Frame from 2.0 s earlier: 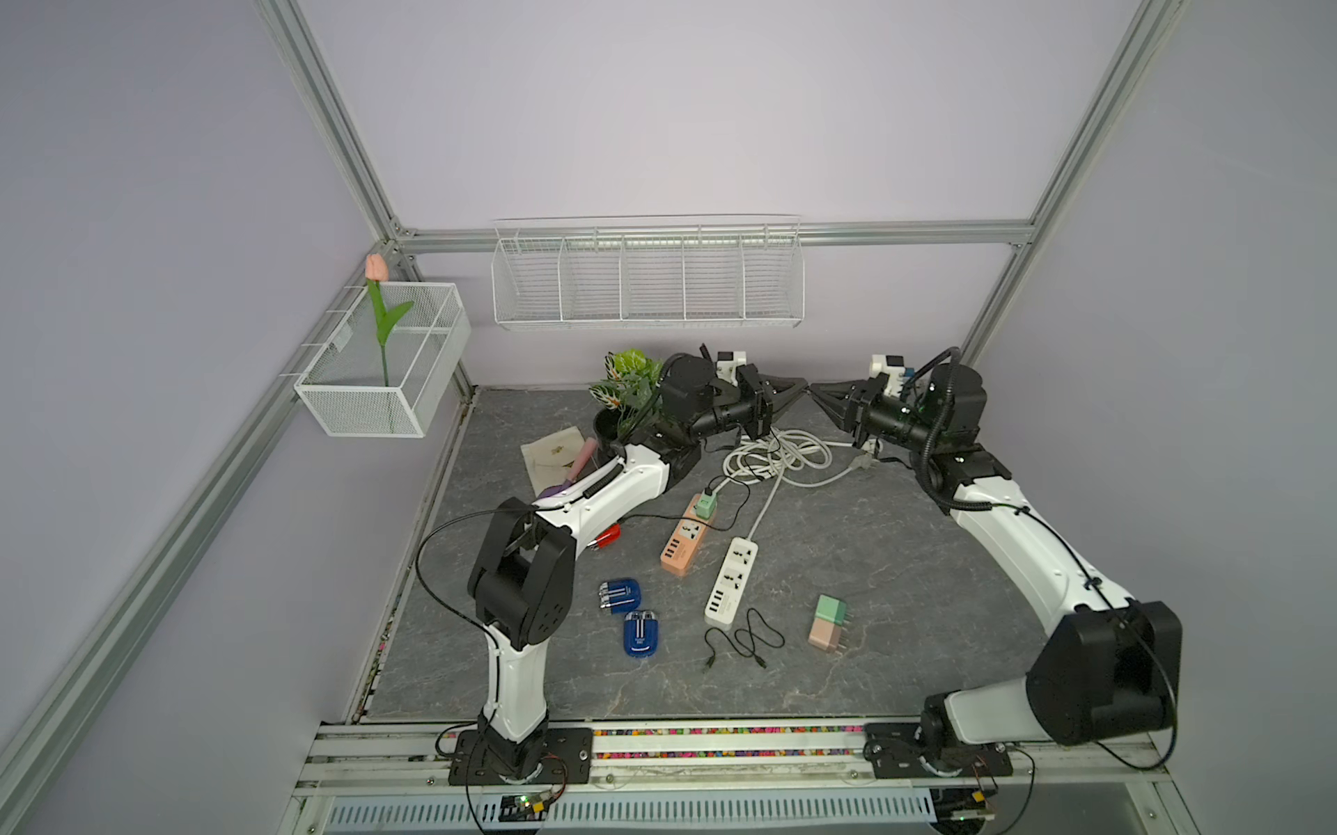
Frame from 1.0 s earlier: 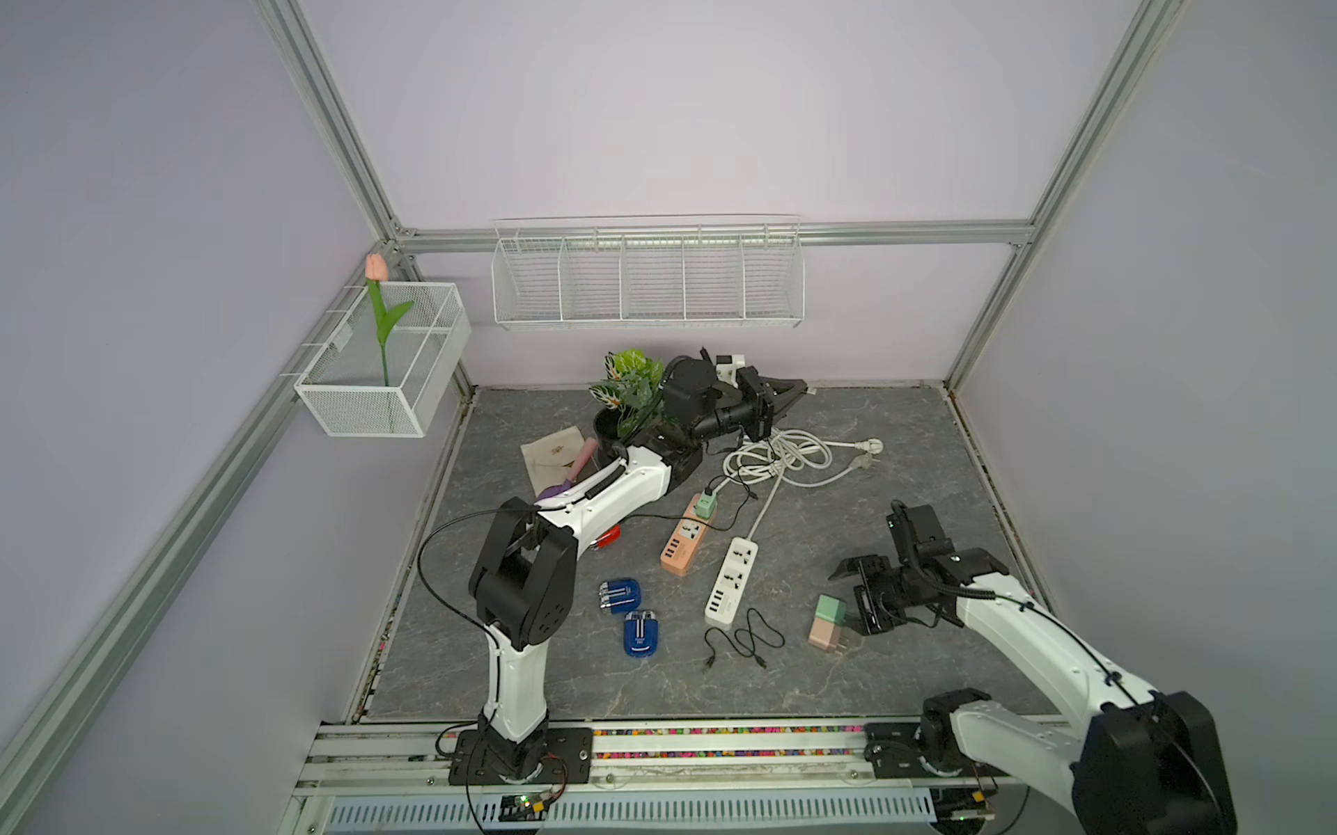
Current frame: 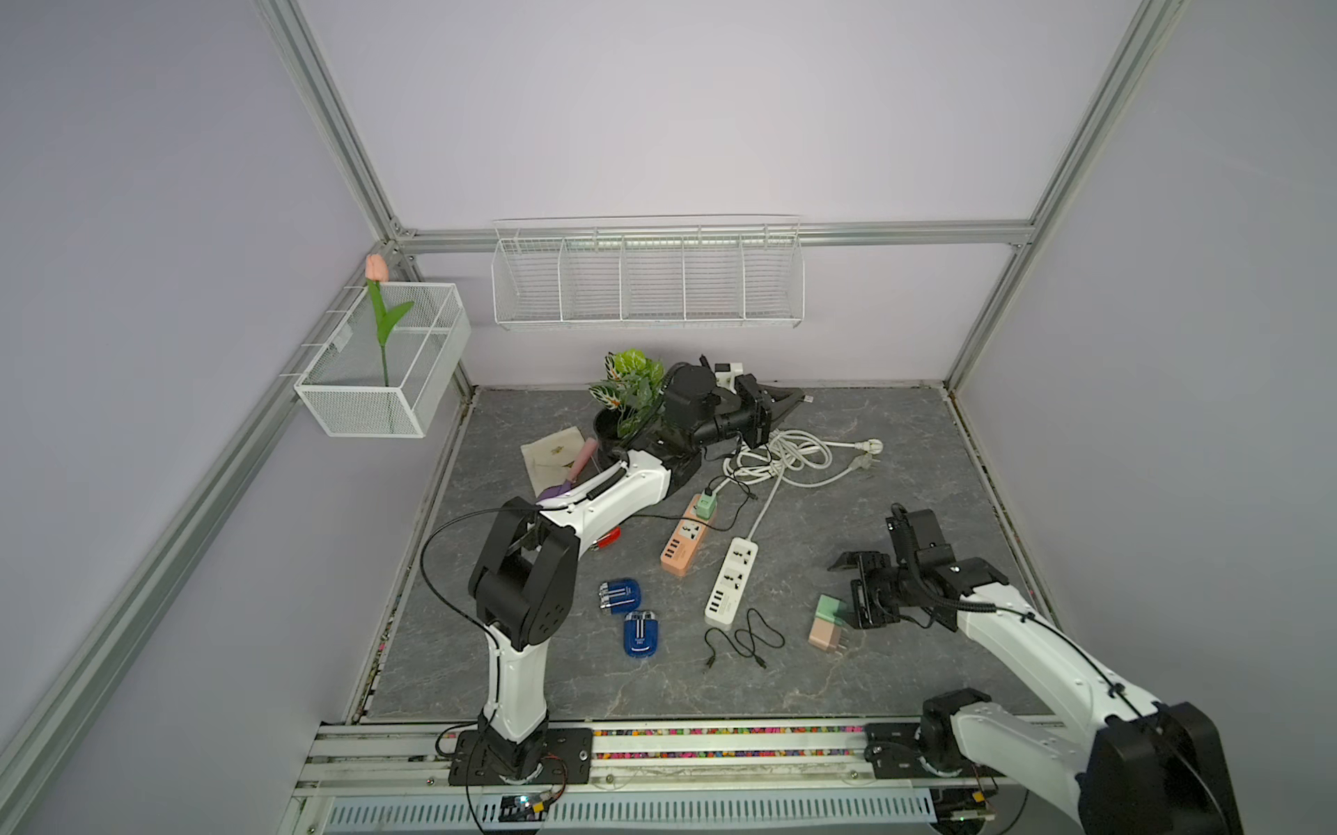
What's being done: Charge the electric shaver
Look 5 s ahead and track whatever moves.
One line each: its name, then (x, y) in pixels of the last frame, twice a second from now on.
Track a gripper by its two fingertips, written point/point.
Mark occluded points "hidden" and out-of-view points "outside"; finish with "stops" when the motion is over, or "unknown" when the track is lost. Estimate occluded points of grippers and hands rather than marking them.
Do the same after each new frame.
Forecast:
green USB charger: (829, 610) (827, 605) (825, 601) (825, 601) (827, 597) (831, 468) (806, 424) (805, 412) (804, 403) stops
robot's left gripper: (803, 397)/(803, 395) (793, 400)/(793, 397) (782, 397)/(783, 395) (780, 402)/(781, 400) (779, 402)/(780, 400) (774, 398)/(775, 396) (781, 395)/(781, 393) (781, 395)/(782, 393) (782, 401)/(783, 399) stops
robot's right gripper: (830, 572)/(836, 613) (828, 581)/(833, 619) (826, 583)/(831, 617) (828, 590)/(834, 622) (826, 588)/(830, 609) (832, 453)/(829, 474) (815, 411)/(807, 427) (814, 398)/(804, 414) (812, 390)/(802, 406) stops

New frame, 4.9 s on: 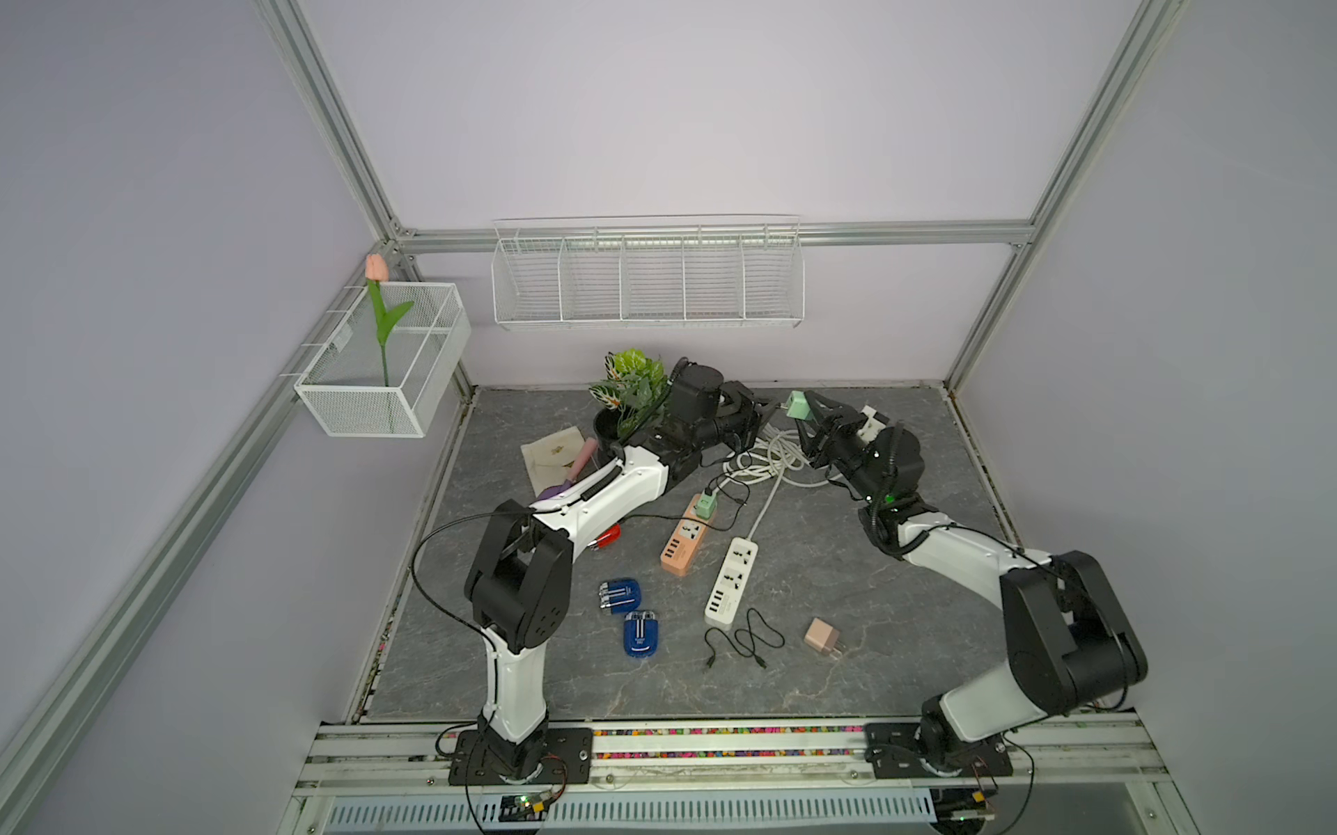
green USB charger: (798, 405) (794, 403) (792, 403) (793, 391) (789, 388) (801, 396) (819, 415) (820, 427) (817, 422) (814, 420) (799, 412)
black charging cable: (727, 455) (727, 455) (727, 455) (725, 448) (723, 445) (727, 451) (734, 465) (737, 473) (746, 476) (745, 476) (732, 469)
robot's left gripper: (779, 405)/(780, 403) (777, 404)/(778, 402) (775, 405)/(776, 403) (782, 390)/(782, 388) (782, 394)/(783, 392) (777, 411)/(785, 396) (781, 422)/(805, 410) (782, 421)/(812, 423) (804, 428)/(822, 431) stops
robot's right gripper: (805, 393)/(796, 410) (802, 390)/(794, 408) (799, 391)/(791, 409) (799, 375)/(791, 393) (794, 376)/(787, 395) (797, 382)/(792, 402) (828, 400)/(823, 422) (819, 415)/(816, 438) (817, 410)/(812, 433) (817, 410)/(811, 433) (819, 400)/(808, 445)

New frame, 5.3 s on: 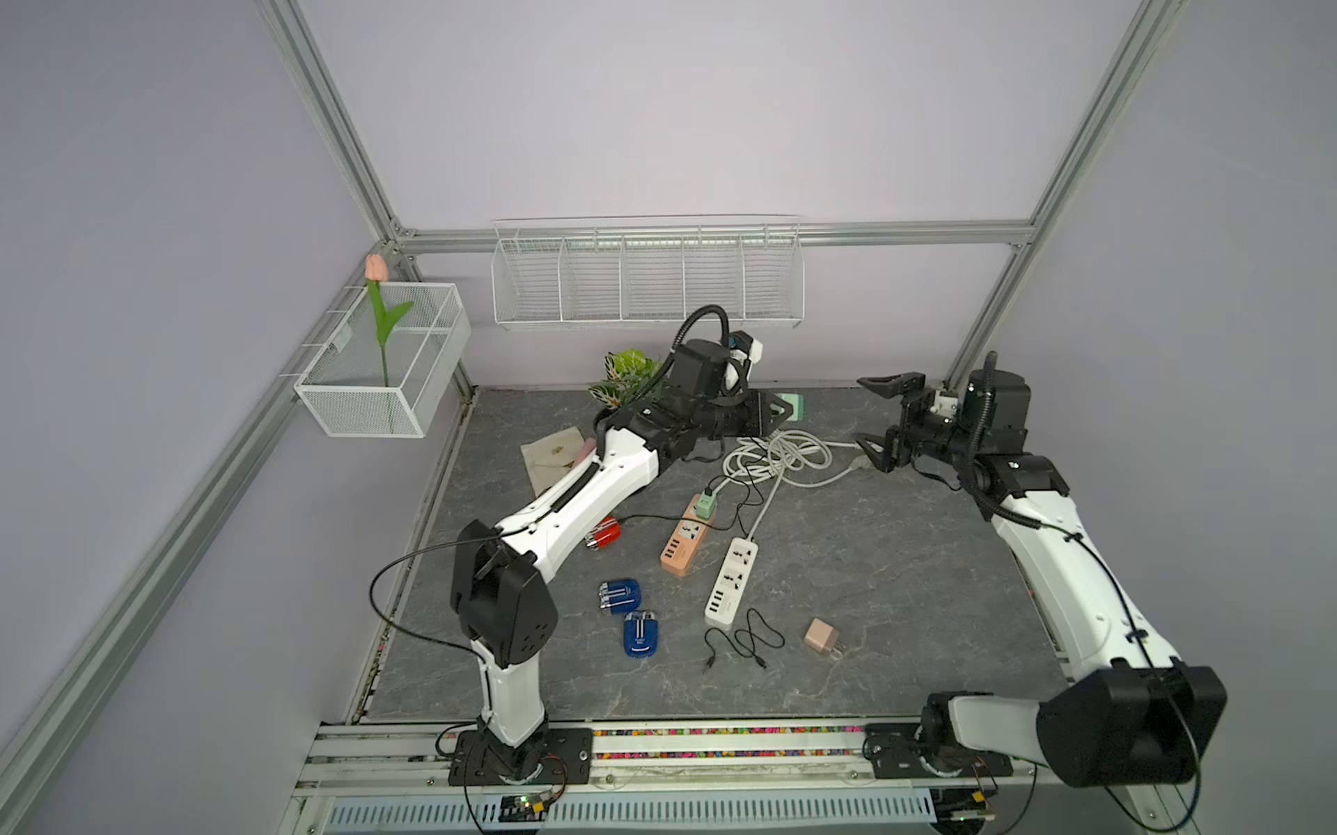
green USB charger: (790, 407) (753, 364) (730, 471) hidden hidden hidden hidden (744, 553) stops
black charging cable: (723, 463) (694, 451) (667, 514) (667, 560) (679, 573) stops
robot's left gripper: (781, 410)/(792, 410) (738, 362)/(750, 361) (694, 466)/(706, 469) (719, 535)/(732, 539) (732, 544)/(745, 548) (738, 543)/(751, 546) (737, 546)/(750, 549) (738, 549)/(751, 553) (745, 549)/(758, 553) (746, 550)/(759, 554) (741, 542)/(775, 551)
robot's right gripper: (859, 381)/(854, 433) (865, 385)/(871, 433) (859, 392)/(870, 437) (806, 480)/(831, 505) (815, 521)/(843, 535) (815, 530)/(843, 544) stops

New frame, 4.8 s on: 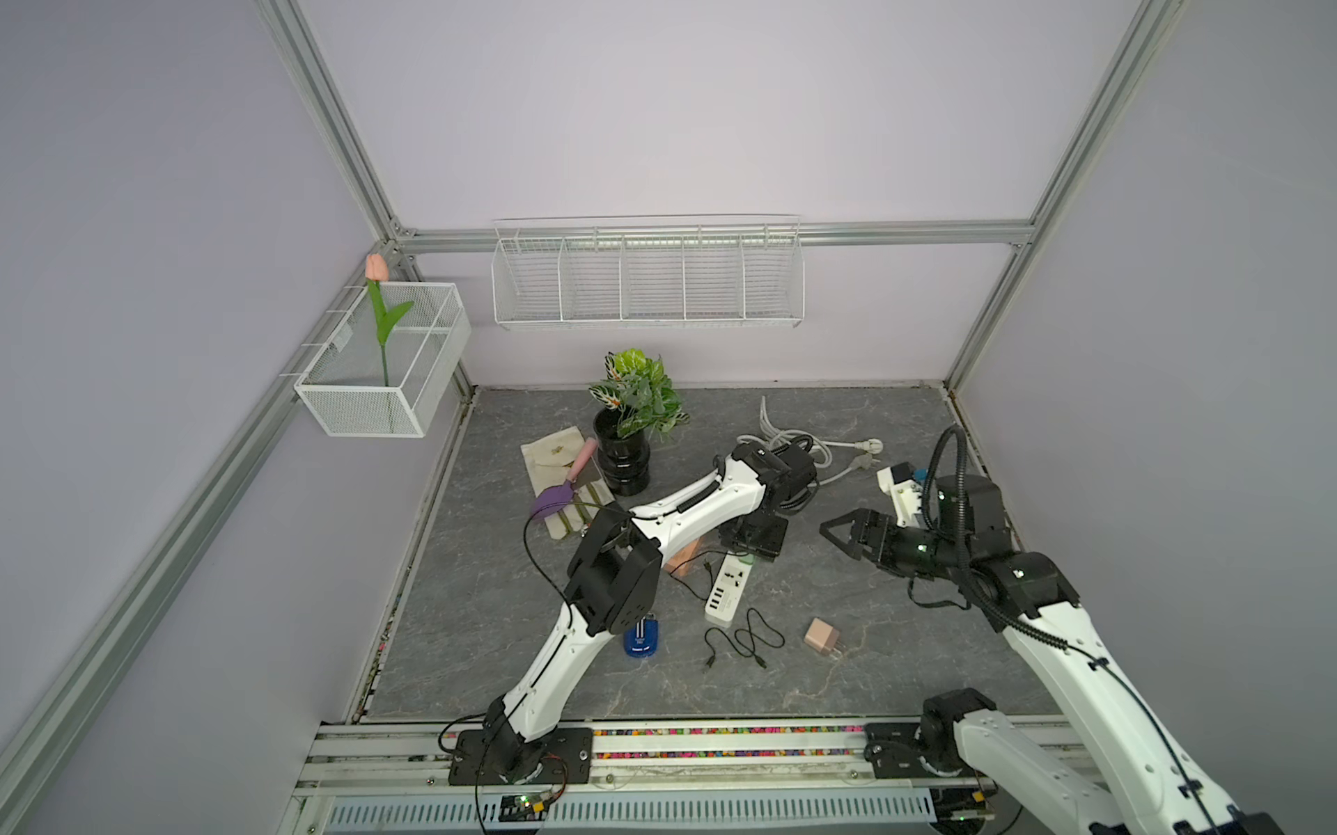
black charging cable: (687, 574) (691, 568) (691, 568) (691, 568) (691, 568) (691, 571) (691, 568) (690, 546) (696, 526) (704, 514) (712, 509)
robot's left gripper: (741, 552)/(765, 560) (743, 522)/(780, 528) (652, 503)/(678, 487) (597, 554)/(607, 529) (599, 562)/(608, 538) (603, 563)/(611, 543) (618, 554)/(624, 522) (643, 567)/(637, 518) (656, 573)/(653, 529) (676, 566)/(674, 527) (688, 545)/(687, 526)
robot's right gripper: (821, 529)/(850, 542) (822, 522)/(853, 536) (739, 537)/(773, 528) (670, 585)/(692, 547) (668, 589)/(668, 549) (672, 571)/(671, 563) (673, 544)/(673, 542) (687, 527)/(688, 525) (690, 509)/(691, 508) (701, 495)/(702, 494) (712, 487)/(713, 486)

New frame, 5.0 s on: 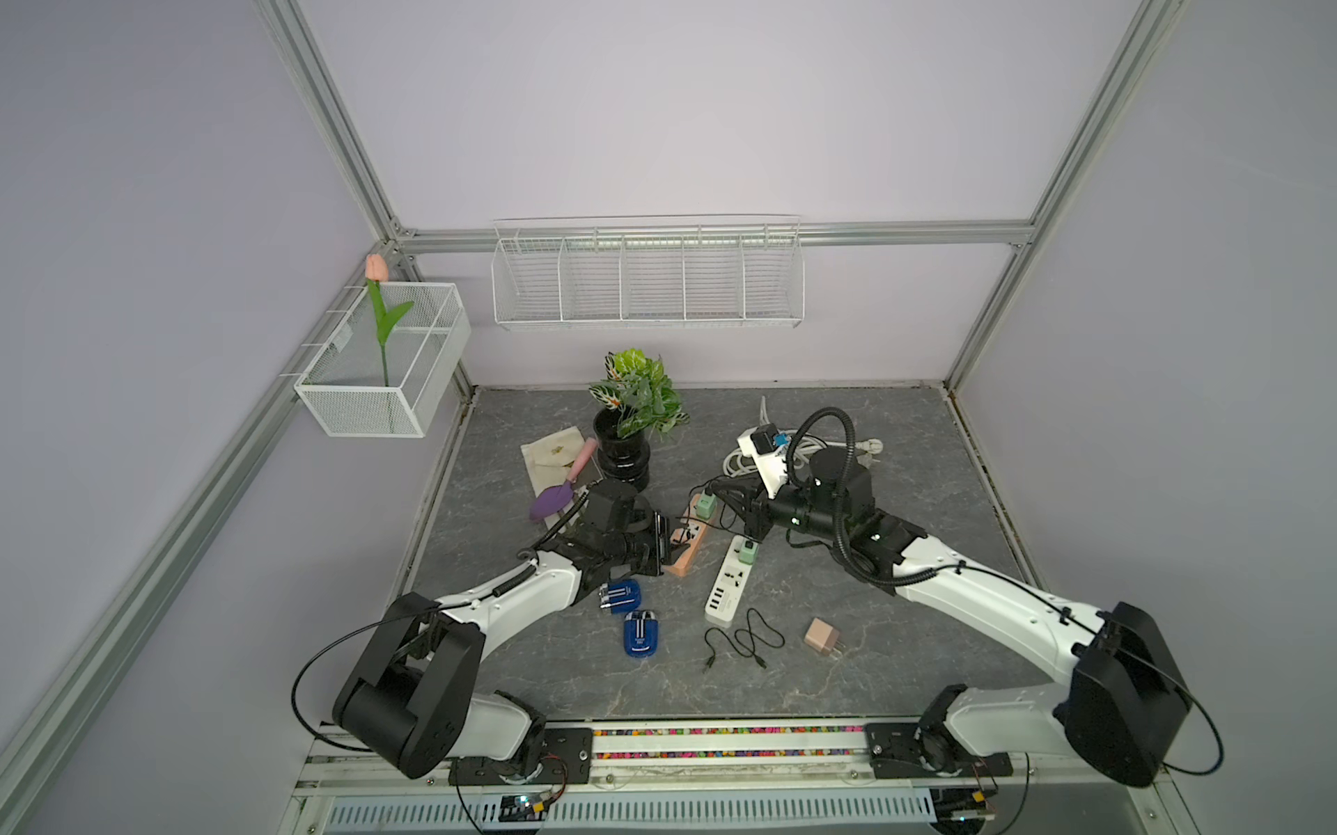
black charging cable: (712, 509) (719, 504) (722, 502) (722, 499) (721, 495) (715, 477) stops
robot's left gripper: (688, 545)/(687, 526) (691, 533)/(690, 521) (704, 542)/(704, 516) (715, 537)/(715, 513) (711, 519)/(711, 518) (681, 472)/(681, 471) (672, 467)/(672, 465) (669, 462)/(669, 461) (653, 477)/(658, 456) (676, 507)/(680, 482) (686, 511)/(687, 485)
robot's right gripper: (712, 487)/(713, 486) (728, 487)/(729, 486) (738, 481)/(739, 481) (740, 481)/(741, 481) (749, 482)/(755, 478) (754, 468)/(769, 472) (688, 455)/(695, 485) (670, 462)/(671, 471) (684, 470)/(684, 472) stops

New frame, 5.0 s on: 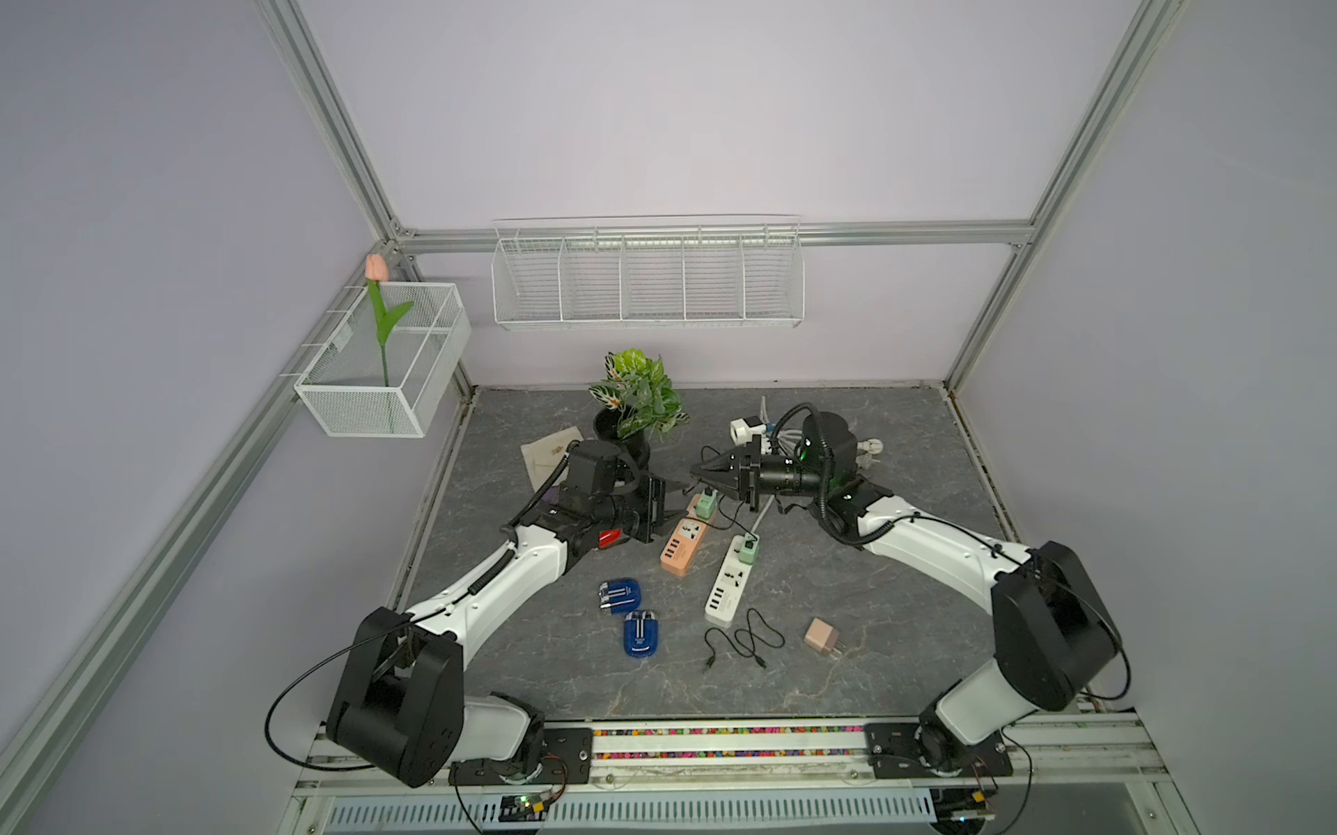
robot's left gripper: (686, 511)/(687, 485) (688, 499)/(688, 489) (683, 494)/(683, 489) (680, 474)/(680, 469) (681, 482)/(682, 477) (681, 485)/(682, 481) (678, 488)/(681, 473) (676, 473)/(681, 452) (685, 456)/(687, 448) (686, 453)/(686, 452) (683, 466)/(683, 465)
robot's right gripper: (691, 470)/(691, 471) (691, 474)/(691, 476) (699, 476)/(699, 478) (684, 476)/(691, 506) (680, 483)/(684, 497) (682, 490)/(683, 493) (687, 487)/(688, 488) (698, 476)/(698, 478) (697, 466)/(697, 468) (698, 462)/(697, 470) (686, 468)/(685, 484)

